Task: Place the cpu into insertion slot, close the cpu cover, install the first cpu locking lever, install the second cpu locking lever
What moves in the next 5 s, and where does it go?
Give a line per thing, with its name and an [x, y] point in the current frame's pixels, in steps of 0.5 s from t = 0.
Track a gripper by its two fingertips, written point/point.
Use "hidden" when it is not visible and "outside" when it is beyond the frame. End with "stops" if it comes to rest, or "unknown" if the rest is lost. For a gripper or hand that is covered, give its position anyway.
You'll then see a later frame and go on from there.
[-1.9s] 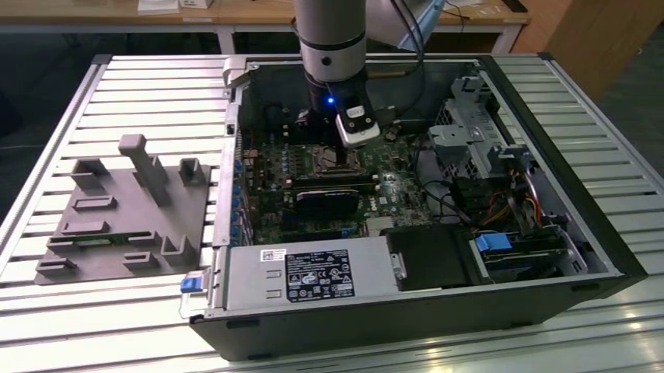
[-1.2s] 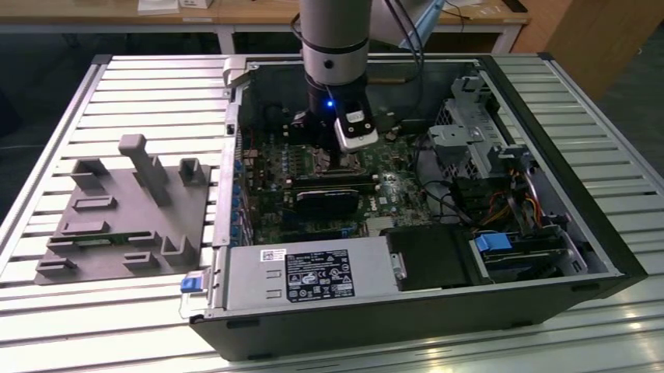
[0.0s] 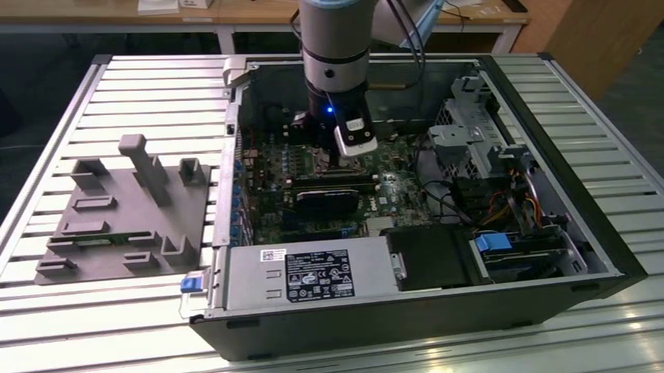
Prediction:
gripper: [336, 165]/[336, 165] [336, 168]/[336, 168] [335, 168]/[335, 168] [334, 169]/[333, 169] [332, 171]/[332, 171] [331, 173]/[331, 173] [330, 174]/[330, 174] [327, 173]/[327, 173] [325, 175]/[325, 175] stops

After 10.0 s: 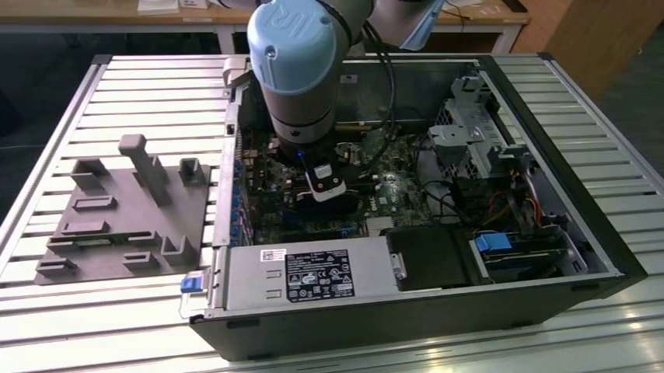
gripper: [314, 178]/[313, 178] [314, 177]/[313, 177] [314, 174]/[314, 174] [314, 169]/[314, 169] [314, 167]/[314, 167] [317, 168]/[317, 168] [323, 168]/[323, 168] [330, 167]/[330, 167] stops

